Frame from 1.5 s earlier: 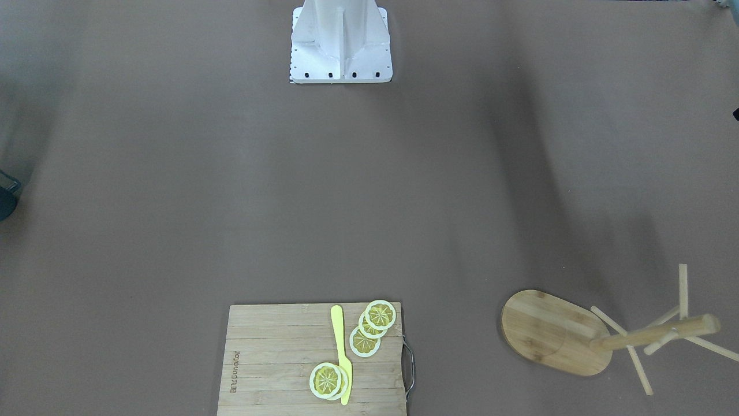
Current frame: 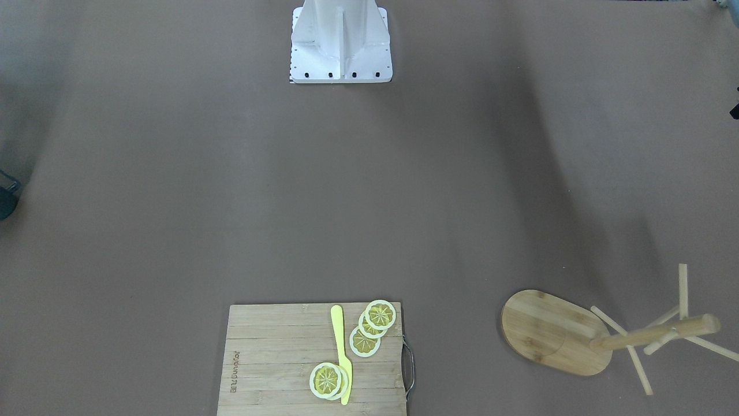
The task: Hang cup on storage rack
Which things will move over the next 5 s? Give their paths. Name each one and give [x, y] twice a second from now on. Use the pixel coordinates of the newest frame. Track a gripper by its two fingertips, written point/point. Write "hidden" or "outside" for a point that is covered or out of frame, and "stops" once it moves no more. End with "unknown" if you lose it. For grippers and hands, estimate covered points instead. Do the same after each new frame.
blue cup: [2, 200] [2, 200] [2, 200] [2, 200] [69, 193] [142, 186] [210, 179] [254, 174] [299, 168] [341, 163] [341, 163]
robot's left gripper: outside/[735, 117] outside/[736, 117] outside/[735, 117] outside/[735, 117] outside/[735, 117] outside/[735, 117] outside/[735, 119] outside/[734, 119] outside/[730, 116] outside/[727, 114] outside/[719, 113]
robot's right gripper: outside outside outside outside outside [25, 193]/[24, 193] [196, 168]/[195, 168] [301, 140]/[299, 140] [316, 142]/[315, 142] [323, 145]/[313, 145] [321, 144]/[282, 144]

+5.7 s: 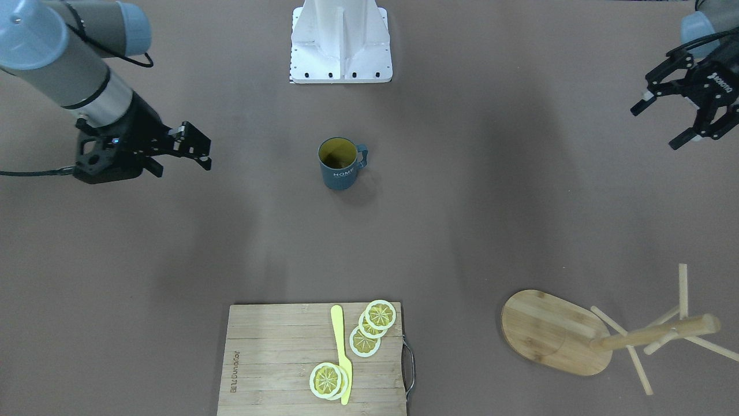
robot's left gripper: [668, 147]/[631, 116] [545, 157]/[513, 124] [447, 151]/[421, 120] [398, 160]/[377, 132] [383, 155]/[364, 129] [379, 158]/[359, 132] [376, 158]/[356, 132] [370, 160]/[351, 133] [367, 160]/[350, 136] [366, 159]/[351, 138] [358, 151]/[353, 144]
robot's right gripper: [206, 163]/[161, 170] [97, 181]/[49, 190] [29, 183]/outside [7, 181]/outside stops

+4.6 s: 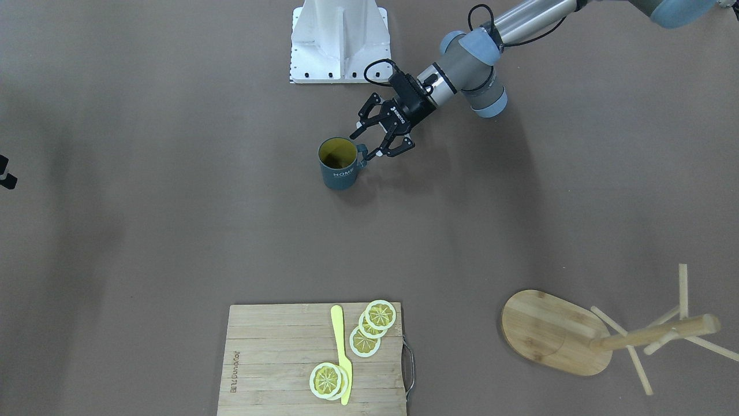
blue cup: [341, 163] [349, 174] [358, 185] [390, 213] [442, 257] [493, 293] [536, 318] [579, 344] [612, 357] [633, 357] [640, 347]
robot's left gripper: [365, 158]/[352, 140] [357, 148]/[352, 141] [369, 159]/[362, 152] [411, 193]/[406, 187] [448, 215]/[449, 212] [520, 275]/[526, 276] [575, 301]/[585, 304] [596, 313]/[608, 317] [617, 320]/[631, 324] [635, 319]/[649, 323] [644, 310]/[658, 314]

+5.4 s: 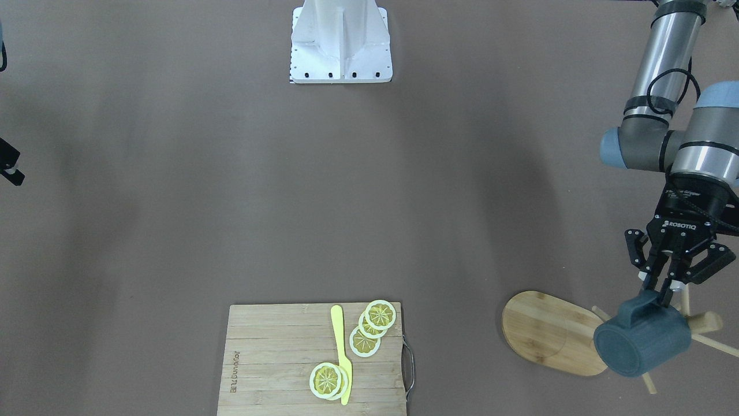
blue cup: [642, 336] [643, 342] [644, 348] stops
robot's left gripper: [645, 302]/[659, 306] [631, 287]/[677, 300] [645, 237]/[703, 242] [679, 228]/[698, 214] outside/[730, 220] outside outside outside outside/[730, 157] outside/[719, 147] outside/[732, 146]
robot's right gripper: [16, 178]/outside [19, 179]/outside [19, 183]/outside [15, 185]/outside outside outside outside outside outside outside outside

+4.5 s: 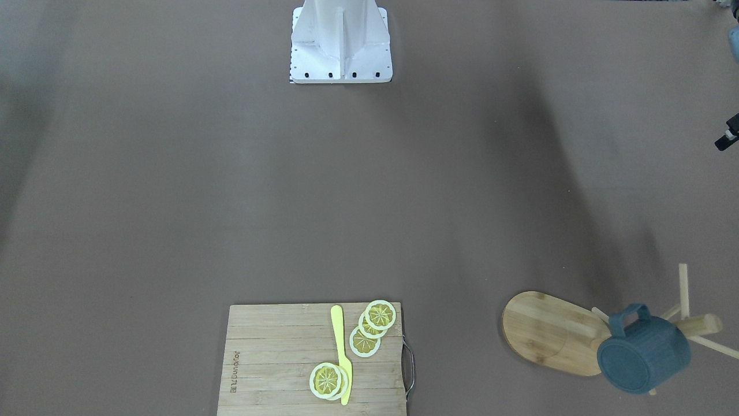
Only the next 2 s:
robot's left gripper: outside/[719, 148] outside/[730, 147] outside outside outside/[733, 134]

